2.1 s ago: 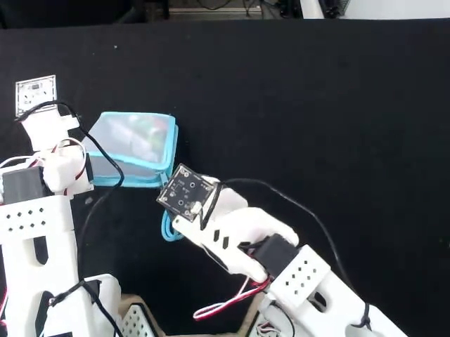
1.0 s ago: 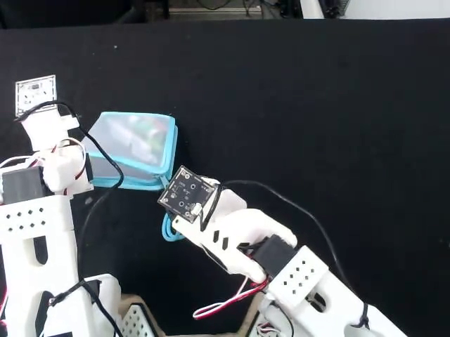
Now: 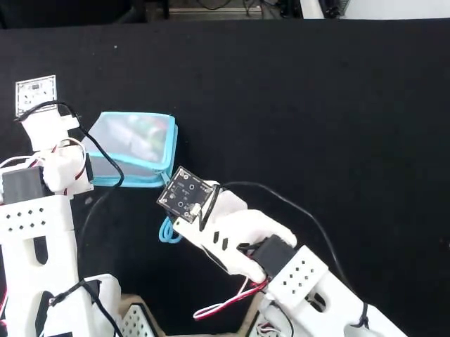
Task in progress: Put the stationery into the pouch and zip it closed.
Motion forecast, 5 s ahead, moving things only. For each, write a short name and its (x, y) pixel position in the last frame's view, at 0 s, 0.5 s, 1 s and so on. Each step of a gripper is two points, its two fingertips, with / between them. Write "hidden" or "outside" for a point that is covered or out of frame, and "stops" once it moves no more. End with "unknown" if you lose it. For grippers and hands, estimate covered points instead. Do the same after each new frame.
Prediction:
translucent blue-trimmed zipper pouch: (122, 150) (122, 150) (122, 149) (122, 149) (122, 149) (122, 148) (121, 145) (120, 139) (119, 132) (118, 130) (116, 139)
left gripper: (70, 156)/(77, 154) (70, 156)/(77, 154) (70, 156)/(77, 154) (70, 156)/(77, 154) (70, 156)/(77, 154) (68, 152)/(75, 151) (65, 146)/(72, 144) (60, 130)/(69, 128) (55, 115)/(66, 111) (50, 102)/(65, 97) (50, 114)/(74, 107)
right gripper: (165, 189)/(172, 182) (163, 191)/(172, 182) (163, 190)/(172, 181) (163, 188)/(171, 181) (162, 187)/(170, 180) (163, 176)/(169, 170) (163, 163)/(168, 157) (161, 145)/(166, 139) (159, 127)/(164, 122) (157, 112)/(162, 107) (157, 113)/(162, 108)

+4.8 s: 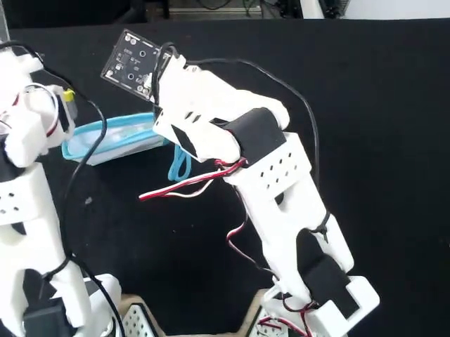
translucent blue-trimmed zipper pouch: (116, 138) (117, 139) (115, 133) (113, 127) (116, 130) (115, 134) (113, 132) (100, 119) (107, 126) (108, 132) (106, 137)
left gripper: (46, 102)/(69, 94) (55, 133)/(81, 127) (62, 135)/(87, 133) (54, 119)/(80, 118) (49, 121)/(79, 118) (66, 153)/(100, 155) (55, 150)/(86, 151) (41, 126)/(71, 120) (39, 117)/(69, 109) (57, 132)/(87, 126) (81, 152)/(109, 150)
right gripper: (157, 112)/(162, 107) (157, 113)/(162, 108) (158, 112)/(163, 107) (158, 111)/(163, 106) (156, 106)/(161, 101) (156, 103)/(160, 99) (156, 104)/(161, 99) (138, 139)/(142, 133) (131, 158)/(135, 151) (133, 162)/(137, 156) (136, 165)/(140, 159)

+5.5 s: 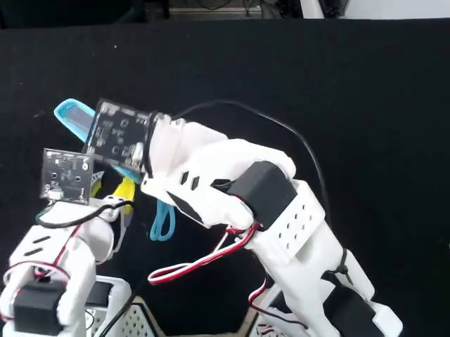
translucent blue-trimmed zipper pouch: (104, 143) (103, 143) (103, 139) (108, 126) (115, 119) (116, 120) (117, 120) (118, 119) (117, 120) (111, 124) (109, 132)
left gripper: (104, 171)/(131, 174) (109, 176)/(141, 183) (108, 176)/(143, 182) (91, 163)/(130, 166) (82, 157)/(122, 161) (100, 169)/(135, 176) (104, 164)/(137, 173) (104, 156)/(137, 166) (101, 150)/(133, 161) (102, 153)/(123, 159) (101, 163)/(114, 168)
right gripper: (139, 168)/(143, 161) (139, 168)/(143, 161) (139, 168)/(144, 161) (137, 167)/(142, 161) (134, 166)/(138, 160) (135, 166)/(139, 160) (135, 166)/(139, 160) (136, 166)/(140, 160) (131, 169)/(135, 162) (125, 169)/(130, 162) (120, 162)/(124, 155)

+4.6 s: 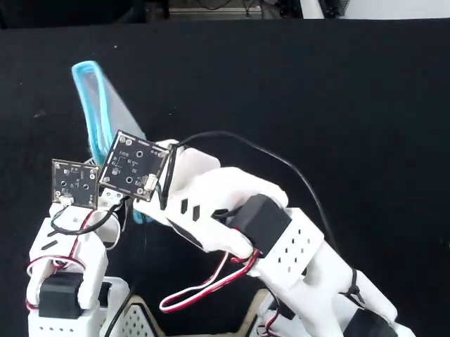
translucent blue-trimmed zipper pouch: (110, 125) (108, 134) (122, 150) (128, 157) (132, 160) (134, 161) (135, 162) (136, 162) (137, 163) (138, 165) (145, 163)
left gripper: (102, 154)/(121, 159) (101, 165)/(112, 170) (116, 180)/(126, 186) (123, 184)/(132, 190) (129, 185)/(137, 191) (131, 185)/(139, 192) (131, 185)/(140, 191) (131, 186)/(140, 191) (131, 186)/(140, 191) (131, 188)/(139, 193) (134, 183)/(144, 188)
right gripper: (124, 168)/(129, 162) (119, 161)/(123, 153) (143, 161)/(147, 150) (155, 151)/(159, 140) (163, 139)/(168, 128) (175, 128)/(182, 117) (180, 120)/(187, 111) (183, 112)/(189, 104) (185, 104)/(191, 98) (191, 107)/(197, 101) (193, 113)/(200, 105)

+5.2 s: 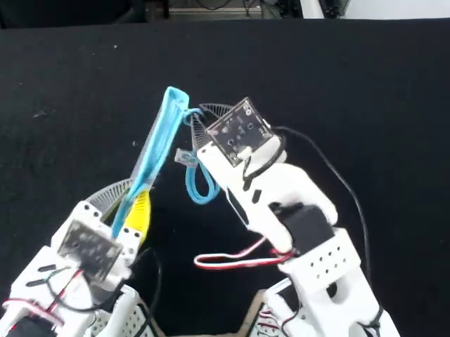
translucent blue-trimmed zipper pouch: (150, 160) (150, 160) (150, 161) (145, 176) (136, 192) (138, 191) (138, 190) (137, 190) (138, 187) (130, 172) (95, 132)
left gripper: (136, 179)/(147, 185) (138, 174)/(152, 181) (139, 169)/(157, 177) (131, 188)/(145, 197) (121, 209)/(135, 217) (122, 209)/(136, 218) (122, 208)/(136, 216) (122, 208)/(136, 216) (123, 202)/(137, 211) (117, 184)/(131, 193) (90, 145)/(106, 148)
right gripper: (192, 114)/(199, 105) (182, 121)/(189, 113) (173, 128)/(179, 121) (173, 128)/(179, 121) (172, 129)/(179, 121) (185, 120)/(192, 114) (185, 115)/(192, 109) (184, 114)/(191, 108) (195, 125)/(207, 112) (215, 140)/(232, 122) (241, 153)/(248, 150)

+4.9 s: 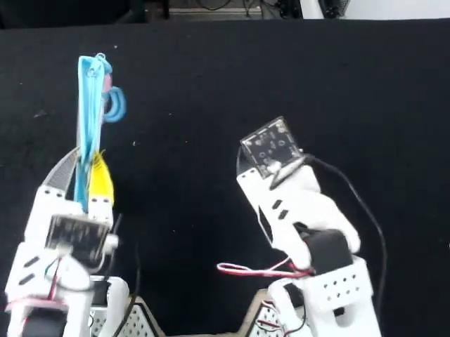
translucent blue-trimmed zipper pouch: (89, 132) (118, 133) (129, 146) (138, 154) (144, 154) (149, 154) stops
left gripper: (81, 146)/(96, 149) (128, 143)/(144, 144) (151, 157)/(172, 163) (160, 161)/(185, 168) (150, 149)/(173, 153) (134, 147)/(155, 148) (104, 181)/(118, 183) (111, 198)/(119, 199) (114, 207)/(120, 208) (112, 210)/(118, 211) (108, 211)/(115, 211)
right gripper: (240, 147)/(247, 143) (248, 178)/(255, 175) (247, 183)/(254, 180) (247, 187)/(253, 183) (247, 187)/(253, 183) (246, 188)/(252, 184) (251, 192)/(257, 189) (291, 200)/(298, 198) (288, 209)/(295, 209) stops

